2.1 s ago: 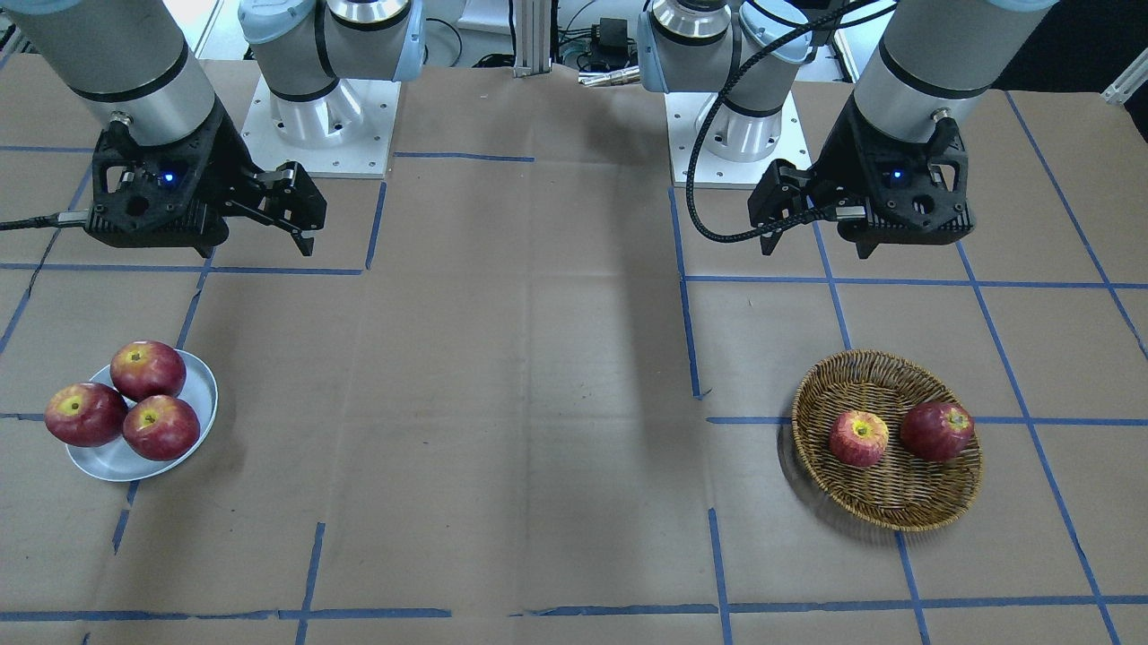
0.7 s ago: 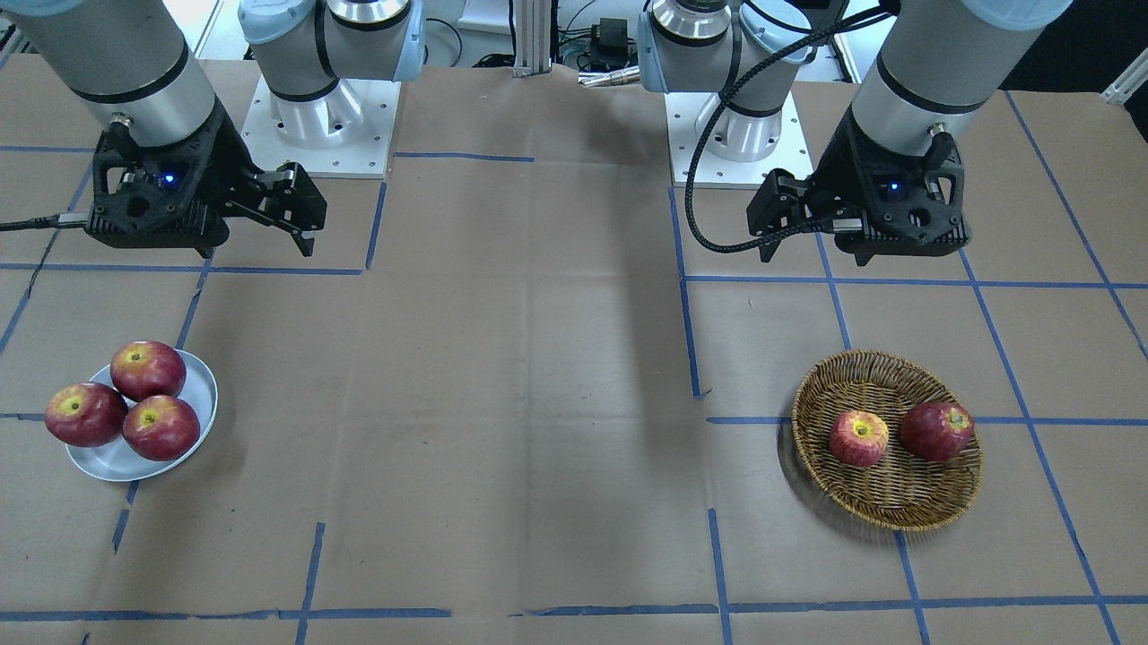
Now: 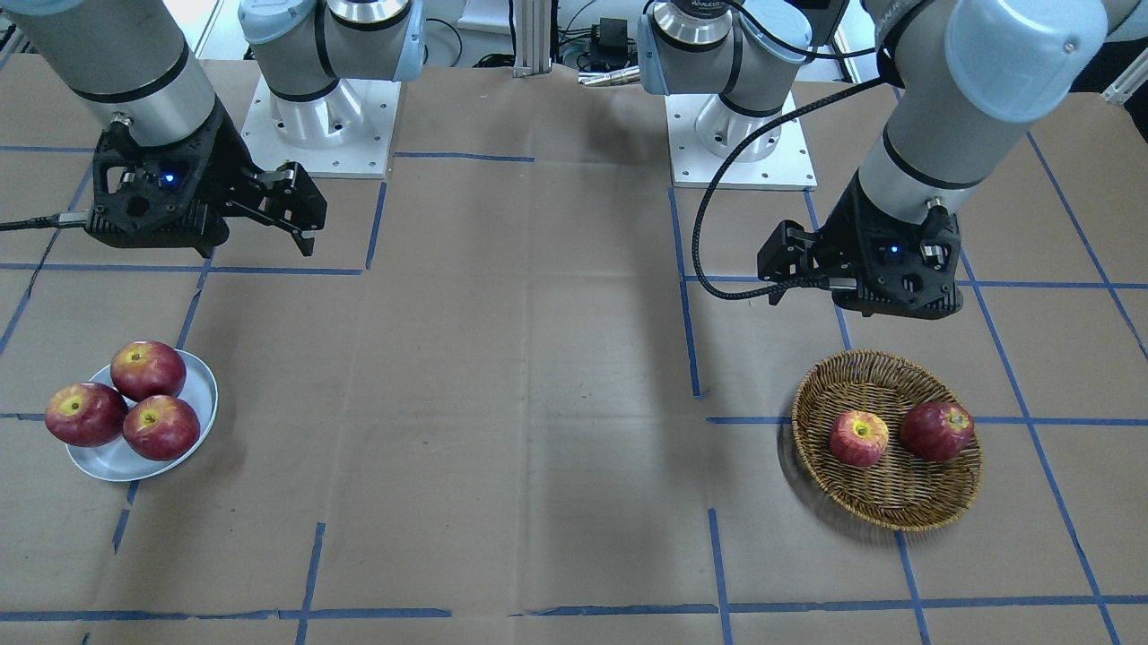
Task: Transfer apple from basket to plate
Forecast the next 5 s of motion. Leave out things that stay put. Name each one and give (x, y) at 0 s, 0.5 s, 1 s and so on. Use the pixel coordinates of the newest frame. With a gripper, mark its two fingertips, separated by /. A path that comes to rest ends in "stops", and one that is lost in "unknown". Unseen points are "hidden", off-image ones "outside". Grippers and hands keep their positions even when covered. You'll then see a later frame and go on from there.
red-yellow apple: (859, 437) (859, 437) (859, 437) (859, 437) (860, 437) (869, 436) (852, 434) (730, 424) (608, 415) (554, 419) (529, 429)
robot's left gripper: (860, 309)/(776, 298) (921, 367)/(841, 352) (937, 455)/(862, 439) (910, 460)/(841, 446) (890, 446)/(826, 433) (881, 445)/(822, 433) (896, 438)/(853, 431) (807, 415)/(762, 414) (634, 409)/(590, 412) (553, 431)/(512, 435) (544, 430)/(503, 434)

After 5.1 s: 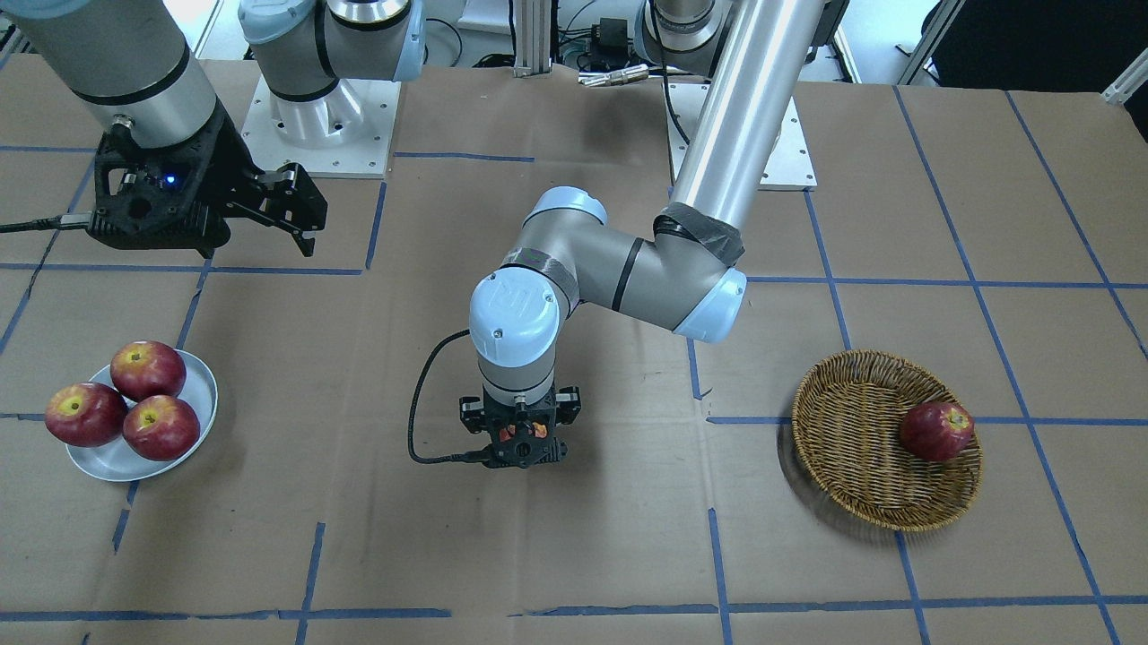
red-yellow apple: (524, 432) (524, 432) (524, 432) (524, 432) (524, 432) (524, 432) (524, 432) (524, 432) (524, 432) (519, 430) (491, 421)
robot's left gripper: (544, 429)/(502, 433) (555, 424)/(488, 429) (673, 328)/(592, 328) (808, 254)/(720, 249) (821, 253)/(733, 247) stops
robot's right gripper: (308, 250)/(217, 251) (309, 251)/(220, 252) (310, 250)/(220, 252) (331, 262)/(241, 262) (473, 324)/(388, 322) (550, 394)/(475, 394) (552, 419)/(482, 420) (555, 439)/(490, 440) (561, 437)/(498, 439) (560, 436)/(498, 438) (547, 440)/(508, 441)

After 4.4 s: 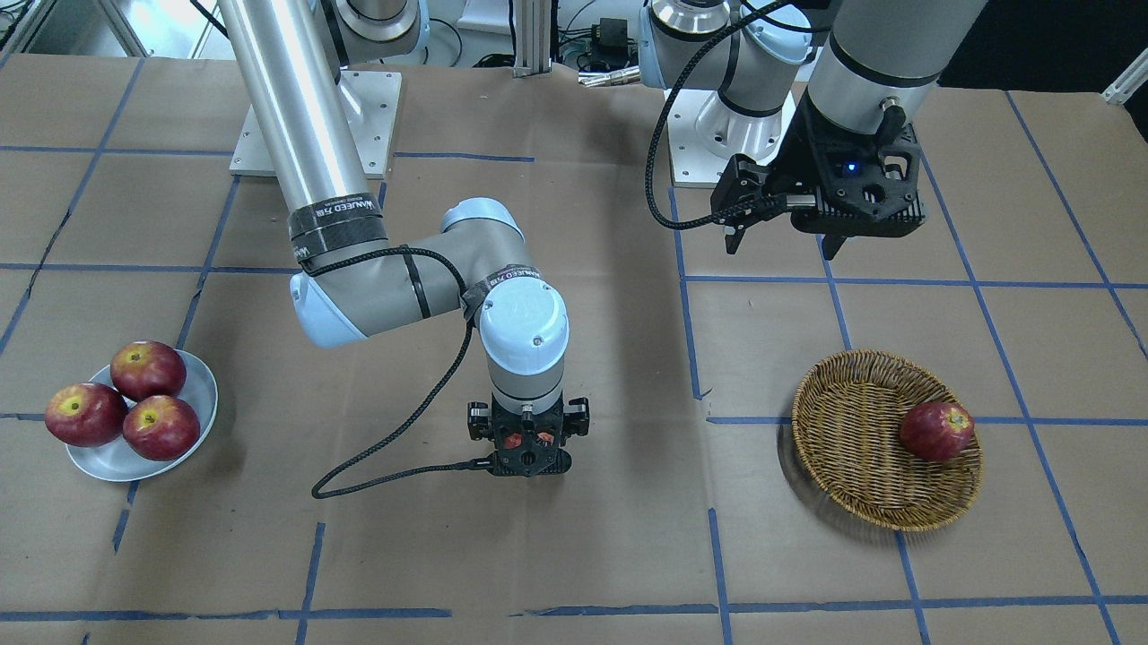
red-yellow apple: (524, 432) (495, 422) (467, 412) (321, 401) (161, 391) (117, 393) (93, 394) (92, 392) (98, 389) stops
robot's right gripper: (561, 436)/(497, 438) (547, 440)/(508, 441) (514, 425)/(472, 425) (369, 407)/(323, 408) (196, 394)/(149, 401) (132, 389)/(87, 399) (129, 401)/(85, 411) (127, 393)/(84, 403) (136, 388)/(90, 398) (132, 387)/(53, 404) (128, 370)/(37, 384)

